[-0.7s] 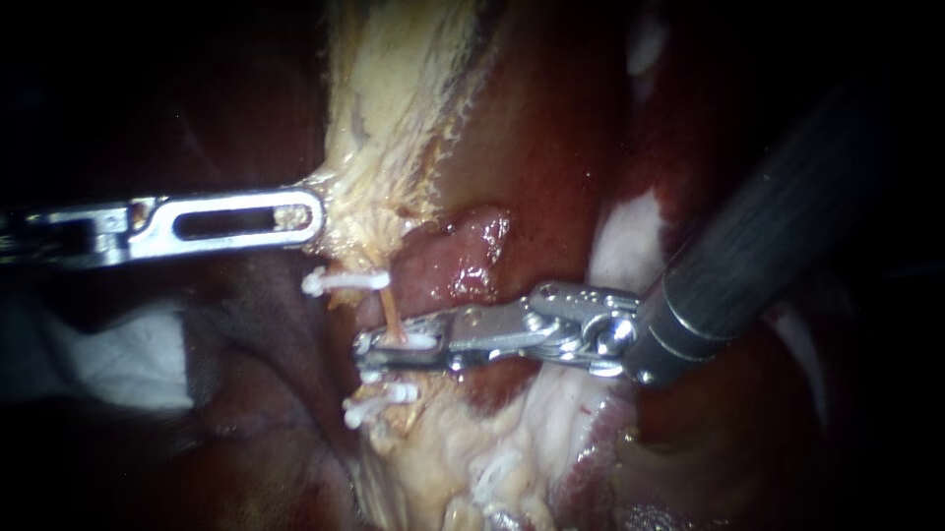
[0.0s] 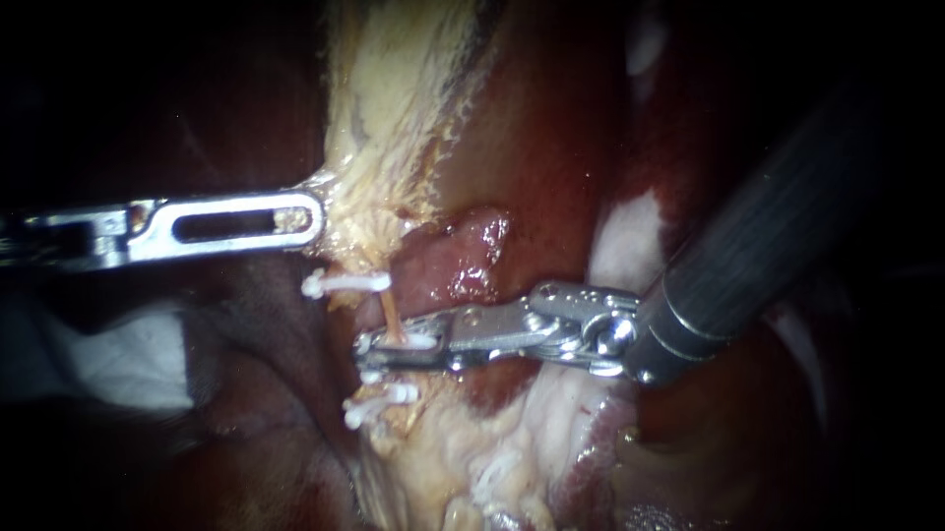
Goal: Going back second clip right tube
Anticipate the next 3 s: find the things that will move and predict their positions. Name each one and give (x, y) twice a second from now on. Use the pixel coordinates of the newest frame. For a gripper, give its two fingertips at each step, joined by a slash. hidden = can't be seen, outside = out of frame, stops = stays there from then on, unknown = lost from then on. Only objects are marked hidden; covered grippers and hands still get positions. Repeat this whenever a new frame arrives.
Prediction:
white surgical clip: (400, 341) (402, 336) (401, 334) (397, 336) (406, 335) (428, 333) (446, 330)
yellowish gallbladder: (396, 118) (396, 118) (394, 118) (391, 118) (399, 117) (418, 113) (433, 111)
left gripper: (323, 218)/(320, 212) (323, 220)/(320, 214) (320, 223)/(317, 217) (313, 222)/(310, 216) (329, 222)/(326, 216) (373, 222)/(369, 216) (408, 223)/(403, 217)
right gripper: (359, 339)/(357, 360) (371, 317)/(362, 385) (405, 293)/(397, 370) (481, 283)/(480, 363) (551, 267)/(555, 356) (573, 264)/(578, 355) (591, 261)/(596, 354)

